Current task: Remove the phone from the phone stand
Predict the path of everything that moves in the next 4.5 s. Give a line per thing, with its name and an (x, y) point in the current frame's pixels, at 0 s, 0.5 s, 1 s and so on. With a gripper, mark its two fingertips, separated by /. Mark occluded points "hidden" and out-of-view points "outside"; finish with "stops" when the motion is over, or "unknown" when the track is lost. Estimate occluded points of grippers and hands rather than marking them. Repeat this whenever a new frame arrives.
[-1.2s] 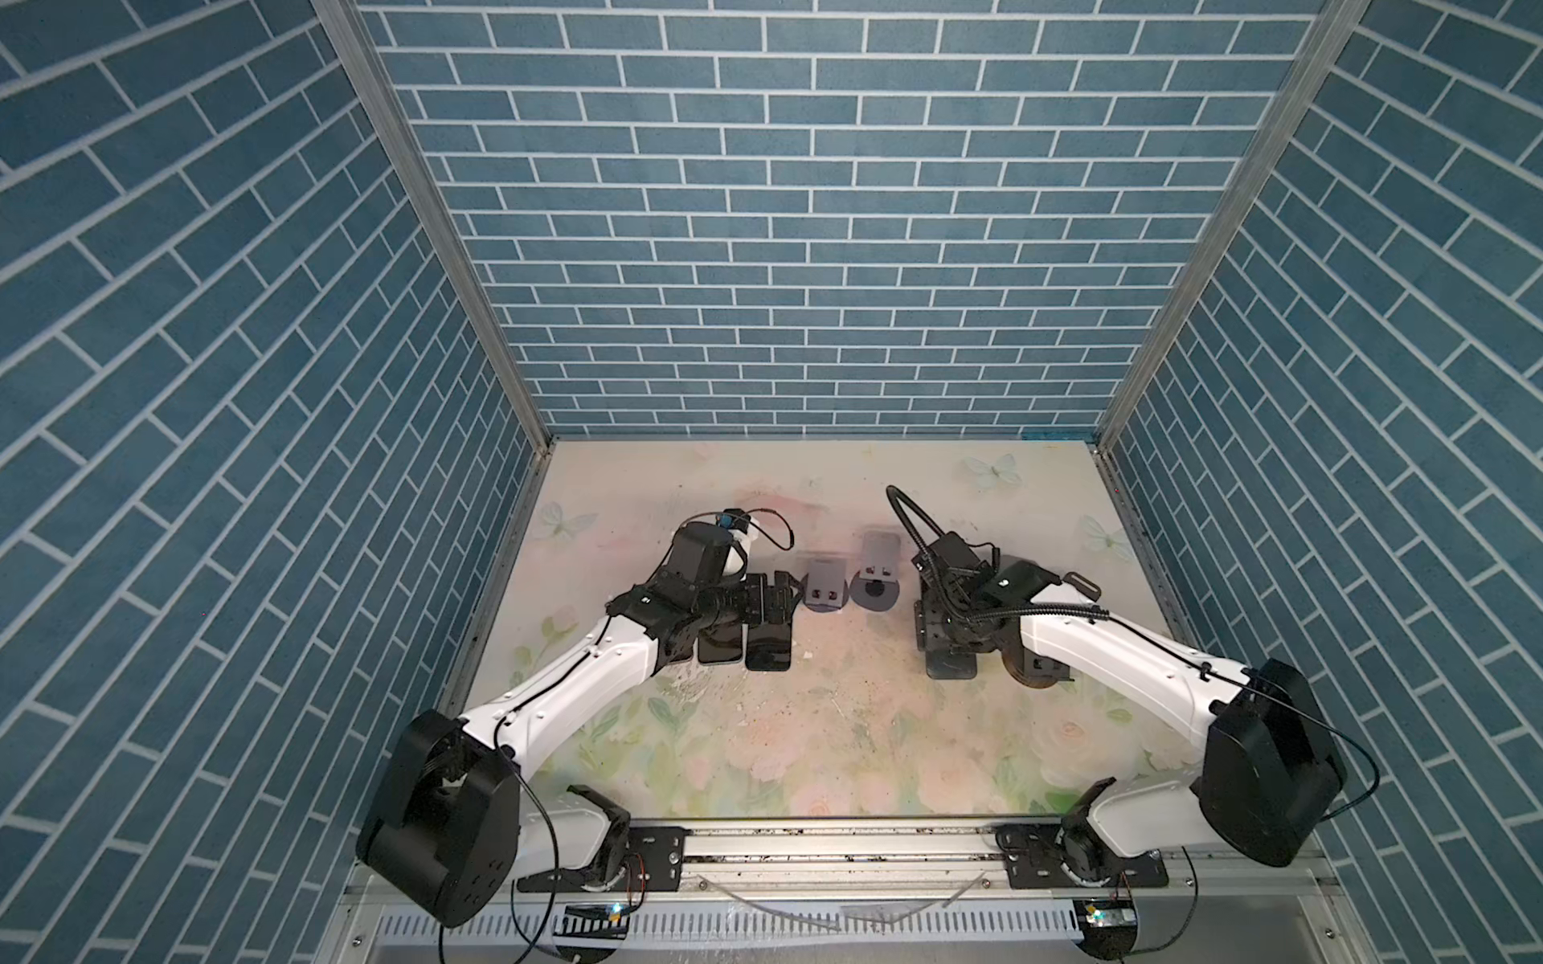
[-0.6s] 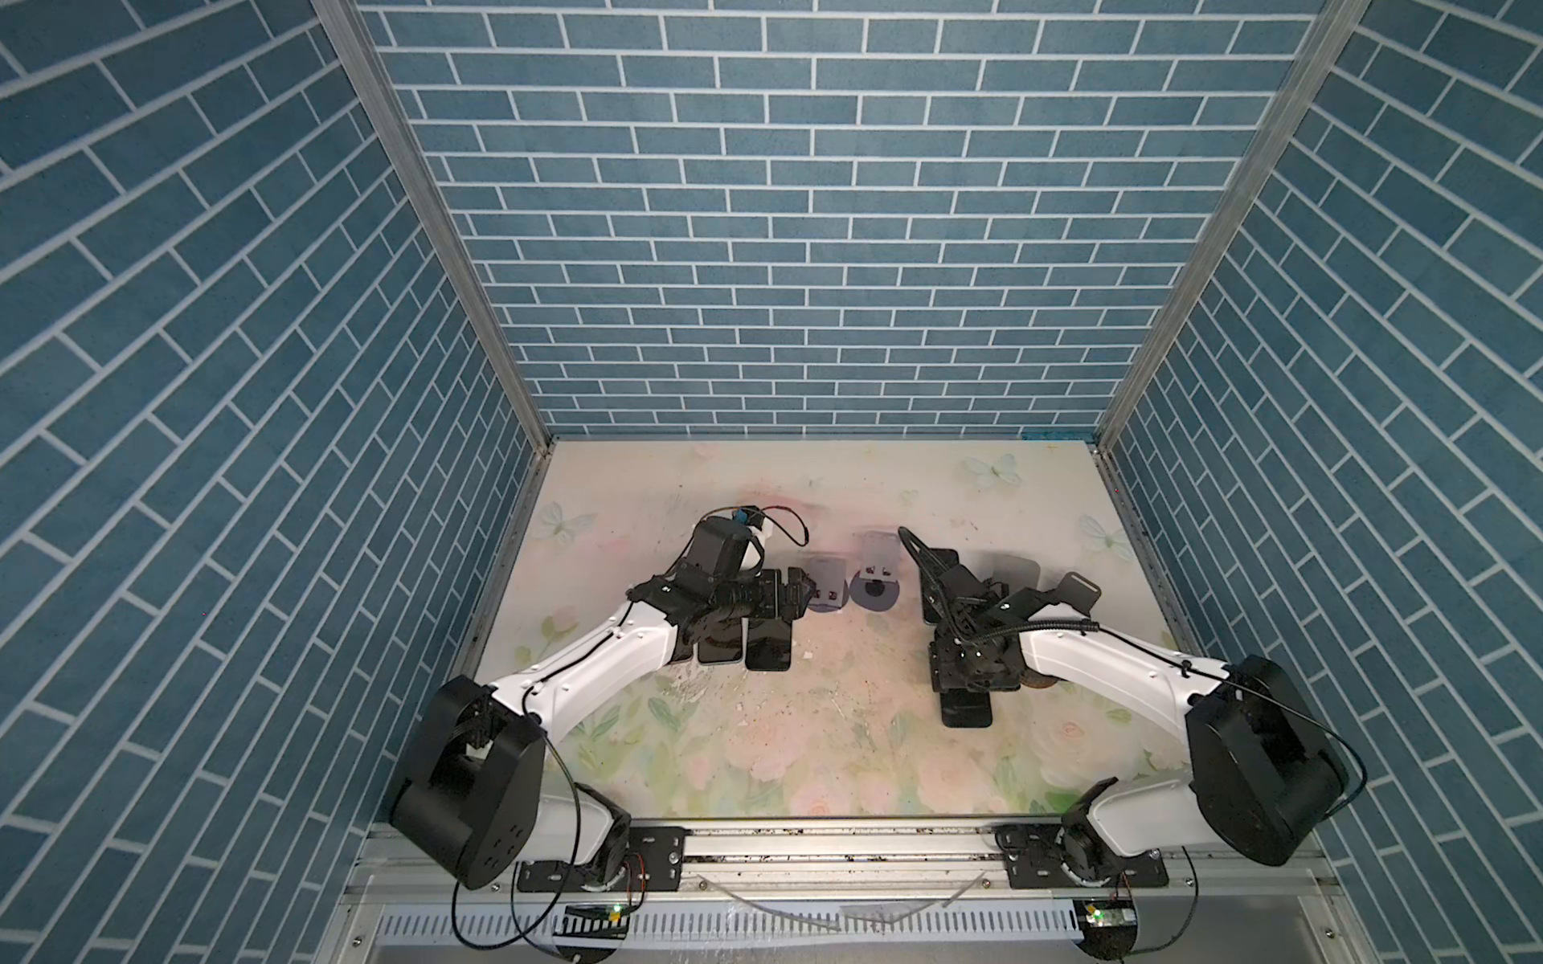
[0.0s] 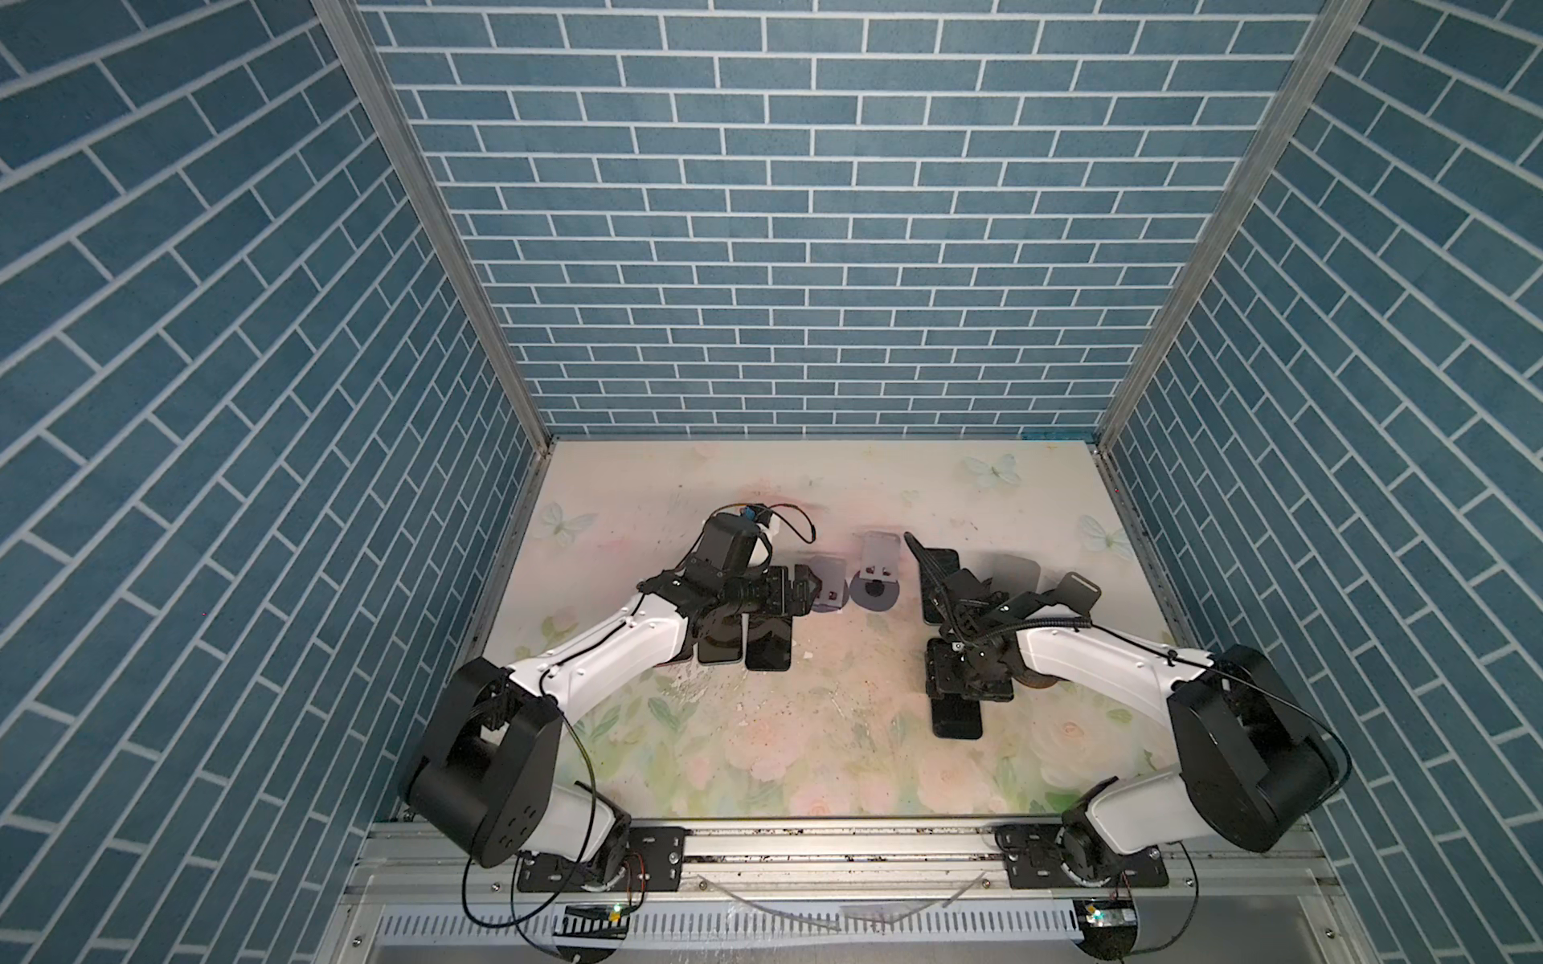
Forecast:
robot's left gripper: (769, 583)/(821, 585) (768, 584)/(820, 586) (769, 584)/(821, 587) (769, 586)/(821, 588) (750, 578)/(805, 583) (662, 553)/(728, 556) (590, 577)/(658, 570) (597, 564)/(663, 562) (603, 572)/(663, 572) (590, 578)/(650, 574)
robot's right gripper: (930, 690)/(973, 693) (930, 692)/(973, 695) (930, 690)/(974, 692) (929, 689)/(976, 691) (922, 658)/(974, 661) (989, 558)/(1056, 568) (1038, 581)/(1102, 593) (1046, 554)/(1106, 569) stops

